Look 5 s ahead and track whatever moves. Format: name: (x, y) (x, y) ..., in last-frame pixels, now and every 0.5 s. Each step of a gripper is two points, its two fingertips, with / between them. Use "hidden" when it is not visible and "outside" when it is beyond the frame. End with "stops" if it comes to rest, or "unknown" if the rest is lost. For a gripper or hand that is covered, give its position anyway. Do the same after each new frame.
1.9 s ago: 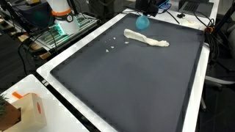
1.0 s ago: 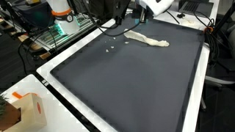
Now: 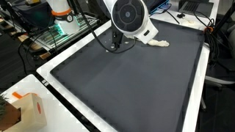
gripper: (138, 30)/(138, 21) (139, 32)/(139, 23) (139, 36)/(140, 28) (140, 40)/(141, 32) (140, 41)/(143, 33) (141, 41)/(143, 33) (141, 41)/(143, 33) (141, 41)/(143, 33) (141, 40)/(143, 32) (142, 39)/(143, 31) (144, 31)/(146, 22)

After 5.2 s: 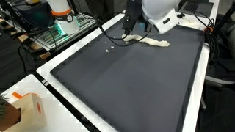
blue plastic scoop: (144, 23) (147, 17) (144, 18) (141, 20) (140, 22) (138, 27) (132, 32) (128, 36) (129, 40) (133, 41) (137, 42)
gripper: (146, 26)/(149, 16) (148, 16)/(152, 7) (146, 14)/(151, 8) (145, 14)/(149, 9) (145, 14)/(149, 9) (143, 20)/(147, 19) (139, 24)/(142, 26) (136, 28)/(139, 31) (137, 32)/(139, 35) (141, 34)/(143, 36) (146, 34)/(146, 36)

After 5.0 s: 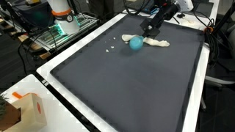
blue plastic scoop: (137, 42) (144, 44) (153, 45) (161, 43) (168, 39) (170, 35) (168, 32) (165, 28) (162, 26) (157, 25) (149, 27)
gripper: (146, 34)/(146, 36) (152, 34)/(152, 37) (162, 35)/(160, 37) (172, 32)/(169, 34) (178, 26)/(175, 27) (175, 26)/(173, 24) (171, 25)/(169, 21) (168, 22)/(167, 17) (165, 22)/(164, 15) (157, 24)/(157, 16) (149, 28)/(150, 20)

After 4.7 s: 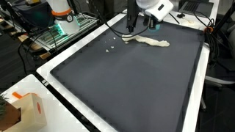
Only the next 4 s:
blue plastic scoop: (154, 26) (145, 28) hidden hidden hidden hidden (152, 21) (150, 20) (148, 19)
gripper: (153, 27)/(154, 18) (146, 29)/(147, 21) (142, 28)/(142, 20) (140, 27)/(140, 19) (141, 26)/(142, 17) (143, 25)/(145, 17) (148, 21)/(152, 13) (148, 17)/(153, 10) (147, 13)/(152, 8)

